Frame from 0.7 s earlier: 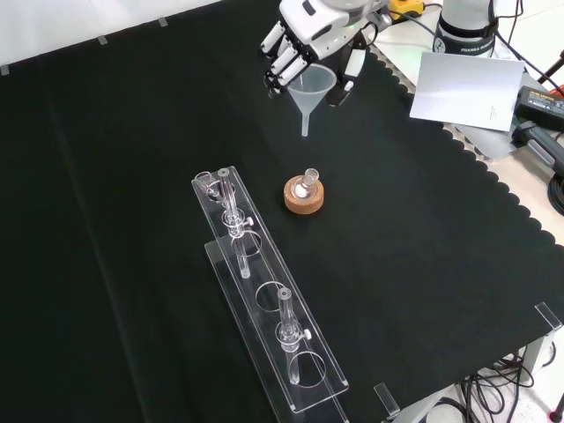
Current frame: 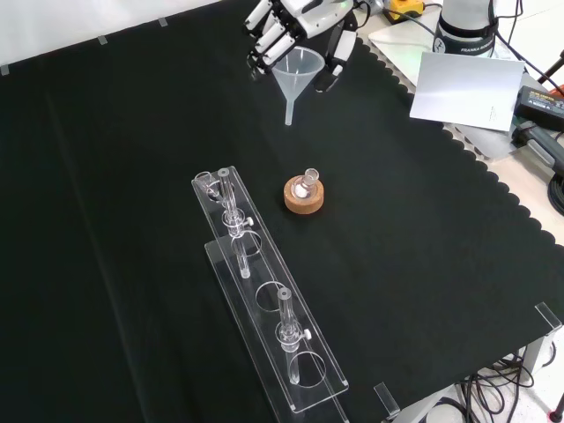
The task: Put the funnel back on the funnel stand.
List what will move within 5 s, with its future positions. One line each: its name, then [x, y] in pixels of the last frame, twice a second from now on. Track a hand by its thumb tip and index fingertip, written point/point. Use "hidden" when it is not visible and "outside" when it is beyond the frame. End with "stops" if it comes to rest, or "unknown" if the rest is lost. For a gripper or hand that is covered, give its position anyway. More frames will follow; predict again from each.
translucent plastic funnel: [295, 76] [279, 84] [258, 102] [234, 125] [221, 133] [218, 143] [221, 157] [221, 169] [218, 179] stops
white five-fingered robot hand: [320, 88]/[257, 75] [306, 97]/[239, 84] [286, 116]/[216, 105] [263, 139]/[191, 132] [250, 146]/[179, 140] [248, 155]/[176, 151] [252, 170]/[180, 168] [259, 176]/[184, 179] [270, 167]/[186, 171] [280, 133]/[196, 127] [285, 106]/[199, 91]

